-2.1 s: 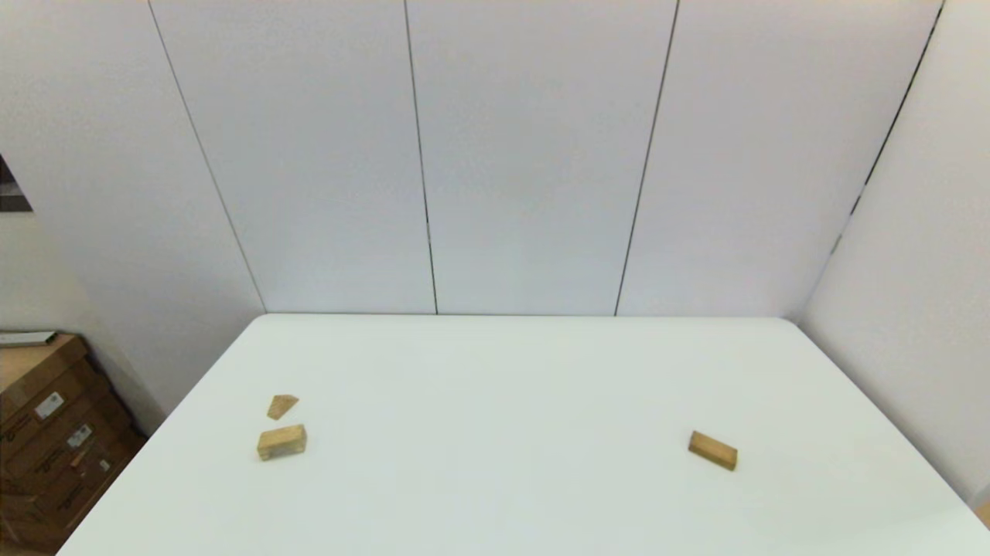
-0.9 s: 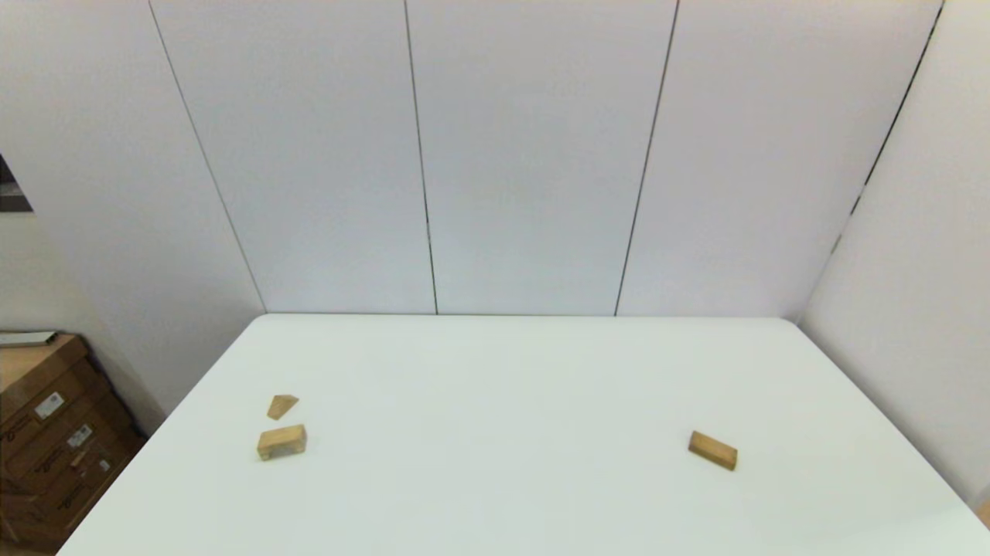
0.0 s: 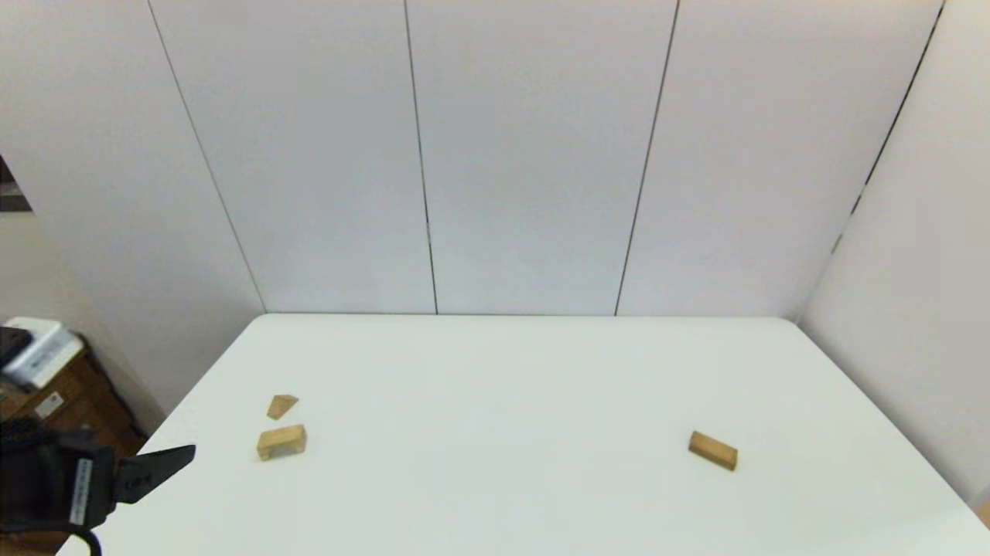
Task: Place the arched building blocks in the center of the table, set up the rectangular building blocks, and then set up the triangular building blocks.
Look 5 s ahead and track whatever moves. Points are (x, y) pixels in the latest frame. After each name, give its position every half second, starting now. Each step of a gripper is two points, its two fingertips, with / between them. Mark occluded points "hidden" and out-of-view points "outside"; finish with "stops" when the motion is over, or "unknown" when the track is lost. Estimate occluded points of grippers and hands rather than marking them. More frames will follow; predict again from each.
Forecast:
arched wooden block: (282, 442) (282, 442) (282, 442) (282, 442) (282, 442) (282, 442) (282, 442) (282, 442) (282, 442) (289, 436) (305, 425)
robot's left gripper: (88, 435)/(187, 445) (172, 395)/(233, 428) (206, 396)/(240, 441) (230, 416)/(255, 464) (243, 407)/(266, 453) (268, 408)/(287, 455) (280, 417)/(297, 463) (278, 423)/(295, 469) (267, 425)/(285, 469) (273, 439)/(277, 450) (293, 424)/(297, 435)

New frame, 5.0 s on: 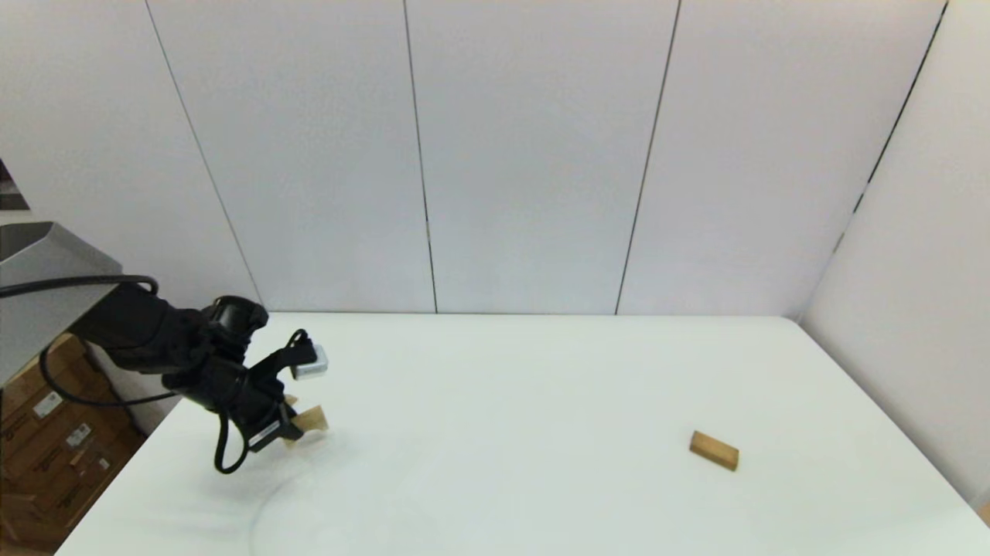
arched wooden block: (305, 425) (421, 394) (489, 457) (507, 474) (513, 476) stops
robot's left gripper: (293, 424)/(297, 435) (410, 384)/(413, 397) (479, 442)/(480, 458) (499, 466)/(501, 483) (505, 462)/(507, 479) (506, 461)/(508, 477) (510, 460)/(512, 477) (512, 464)/(514, 480) (512, 449)/(517, 490) (521, 403)/(532, 461) (493, 322)/(531, 388)

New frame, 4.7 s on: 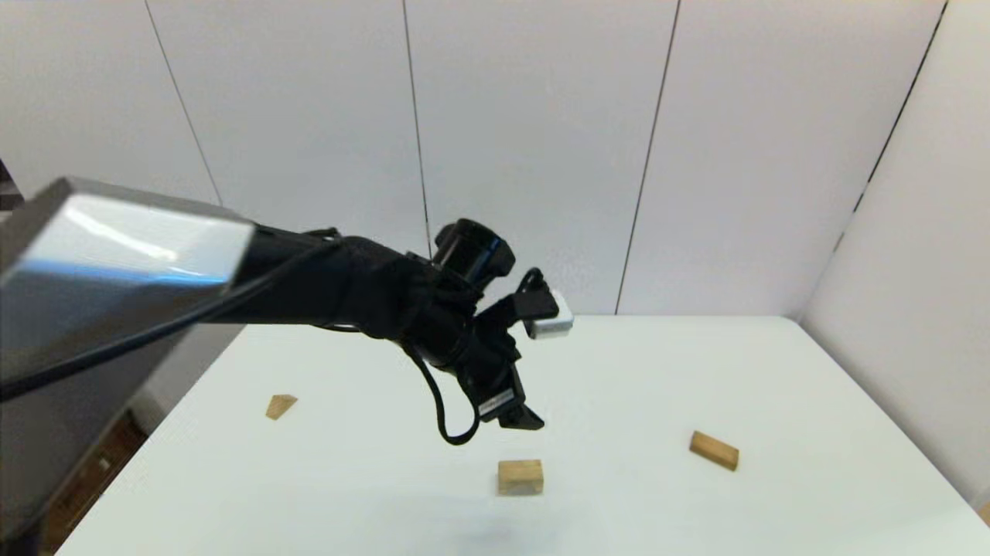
robot's left gripper: (517, 362)/(539, 424) (438, 294)/(488, 372) (111, 333)/(171, 445) outside outside outside outside stops
robot's right gripper: outside outside outside outside outside outside outside outside (856, 447)/(954, 440) (760, 390)/(827, 369) (756, 419)/(794, 380)

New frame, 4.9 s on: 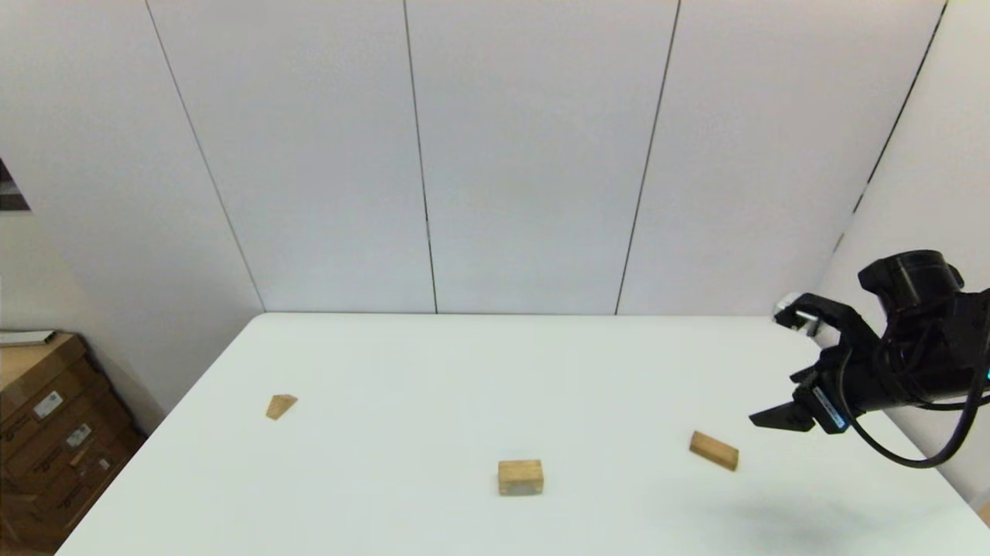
robot's right gripper: (754, 416)/(795, 380) (773, 443)/(794, 387) (748, 470)/(759, 412) (725, 473)/(735, 417) (716, 469)/(727, 416) (710, 474)/(721, 421) (705, 472)/(716, 421) (706, 473)/(718, 423) (708, 467)/(716, 434) (713, 454)/(716, 443) (705, 441)/(707, 430)

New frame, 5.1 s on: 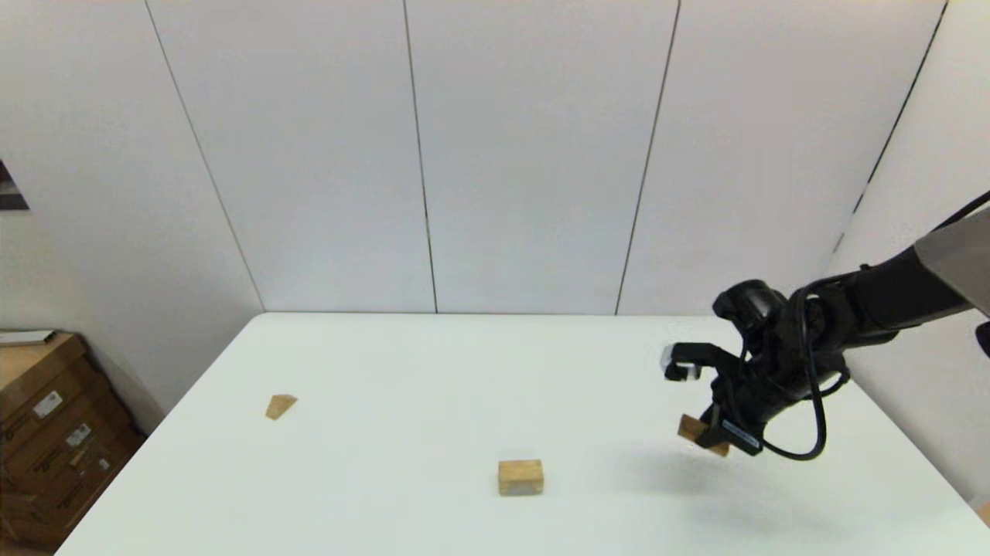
rectangular wooden block: (704, 436) (629, 449) (554, 462) (537, 460) (529, 466) stops
robot's right gripper: (695, 438)/(697, 426) (593, 453)/(595, 436) (551, 467)/(553, 450) (533, 464)/(535, 449) (527, 473)/(529, 458) (522, 470)/(525, 455) (522, 473)/(525, 459) (520, 468)/(522, 454) (520, 472)/(523, 457) (514, 487)/(520, 450) (511, 479)/(525, 426)

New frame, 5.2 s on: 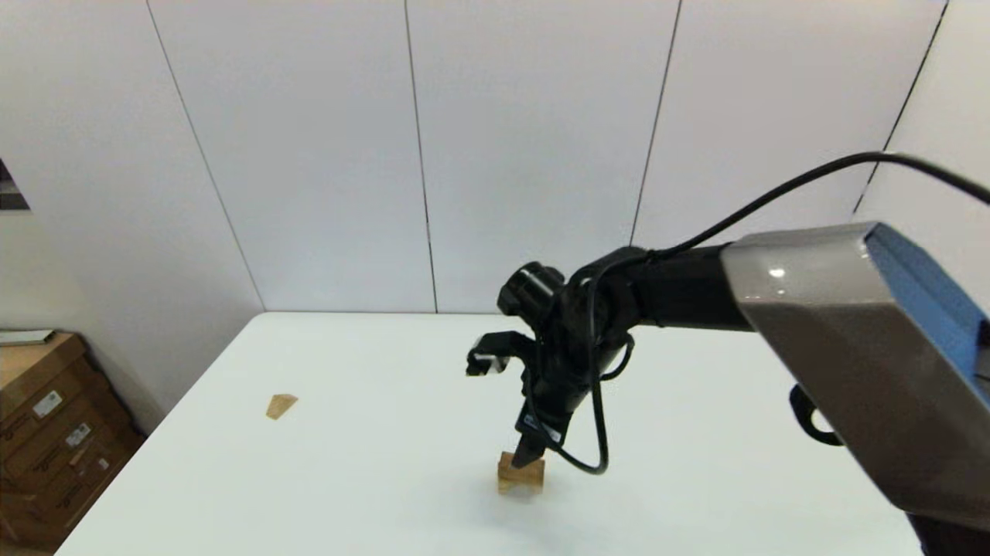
robot's left gripper: outside outside outside outside outside outside outside outside outside outside/(9, 549) (51, 434)/(160, 418)
robot's right gripper: (519, 453)/(541, 399) (601, 365)/(645, 314) (851, 372)/(921, 309) outside outside outside outside outside stops

